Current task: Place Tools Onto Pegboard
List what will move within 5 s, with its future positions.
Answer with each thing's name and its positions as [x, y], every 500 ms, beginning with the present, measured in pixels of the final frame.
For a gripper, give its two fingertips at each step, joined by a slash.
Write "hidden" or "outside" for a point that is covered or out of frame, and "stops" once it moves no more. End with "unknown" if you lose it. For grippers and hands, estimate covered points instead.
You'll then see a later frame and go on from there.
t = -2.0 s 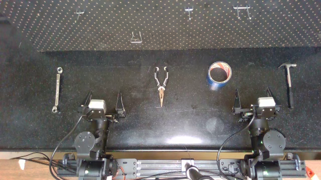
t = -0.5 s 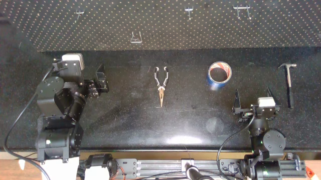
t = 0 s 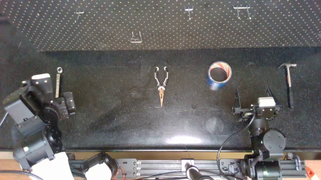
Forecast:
silver ring wrench: [58, 89] [58, 89] [58, 89] [58, 89] [59, 89] [53, 85] [62, 38] [69, 35] [75, 47] stops
robot's left gripper: [34, 101]/[67, 95] [28, 111]/[58, 104] [35, 103]/[59, 99] [47, 93]/[69, 92] [59, 93]/[61, 93] [60, 94]/[61, 94] [61, 31]/[62, 31] [66, 56]/[67, 56] [75, 57]/[76, 57] [81, 58]/[82, 58] [79, 56]/[80, 56]

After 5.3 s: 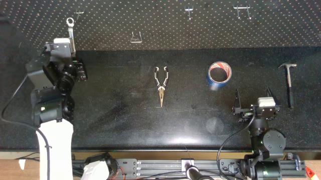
silver ring wrench: [73, 46] [75, 46] [77, 48] [77, 48] [76, 46] [81, 40] [86, 33] [88, 30] stops
robot's left gripper: [74, 54]/[75, 54] [80, 54]/[81, 54] [77, 57]/[78, 57] [78, 57]/[79, 57] [77, 54]/[78, 54] [76, 53]/[87, 53] [70, 100]/[101, 101] [120, 83]/[146, 81] [148, 86]/[172, 85] [146, 78]/[169, 77] [149, 76]/[172, 76]

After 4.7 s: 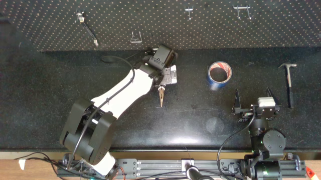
needle-nose pliers: [161, 85] [161, 85] [160, 86] [158, 88] [157, 89] hidden hidden hidden [128, 20] [124, 20] [130, 25]
robot's left gripper: [148, 77]/[170, 75] [149, 76]/[172, 76] [154, 78]/[168, 78] [155, 78]/[167, 78] [150, 82]/[162, 82] [115, 4]/[132, 2] [121, 11]/[137, 10] [99, 13]/[116, 10] [124, 17]/[139, 17] [119, 15]/[133, 13] [115, 19]/[141, 15]

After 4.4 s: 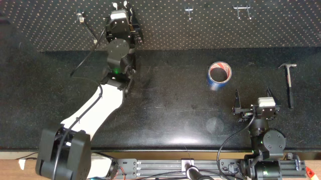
needle-nose pliers: [123, 19] [129, 24] [135, 29] [139, 33] stops
blue tape roll: [219, 75] [219, 75] [219, 75] [219, 75] [219, 75] [219, 75] [219, 75] [219, 75] [219, 75] [219, 75] [210, 56]
robot's left gripper: [117, 15]/[132, 12] [119, 18]/[136, 16] [80, 45]/[110, 42] [63, 88]/[88, 80] [85, 94]/[111, 91] [92, 92]/[118, 92] stops
robot's right gripper: [237, 88]/[265, 86] [237, 88]/[265, 86] [237, 88]/[265, 86] [237, 88]/[265, 86] [237, 88]/[265, 86] [237, 88]/[265, 86] [237, 88]/[265, 86] [219, 61]/[246, 52] [202, 79]/[226, 79] [202, 79]/[224, 76] [211, 76]/[212, 75]

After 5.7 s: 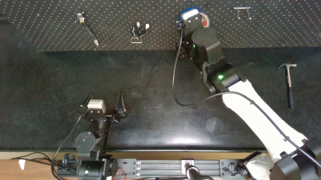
claw hammer with black grip: [289, 84] hidden hidden hidden hidden [289, 79] [288, 66] [287, 54] [276, 42] [250, 30] [243, 29]
robot's right gripper: [179, 25]/[180, 25] [176, 31]/[202, 23] [270, 71]/[299, 77] [286, 95]/[313, 99] [279, 92]/[303, 91] [282, 94]/[296, 93] [287, 93]/[292, 93] [293, 87]/[294, 87] [264, 44]/[265, 43] [246, 37]/[247, 36] [241, 39]/[242, 39]

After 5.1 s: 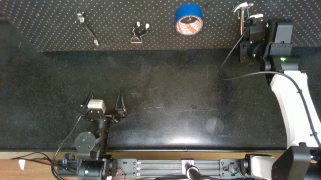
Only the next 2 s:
robot's right gripper: [240, 40]/[242, 40] [241, 44]/[273, 36] [235, 82]/[263, 79] [233, 88]/[259, 87] [236, 88]/[264, 87]

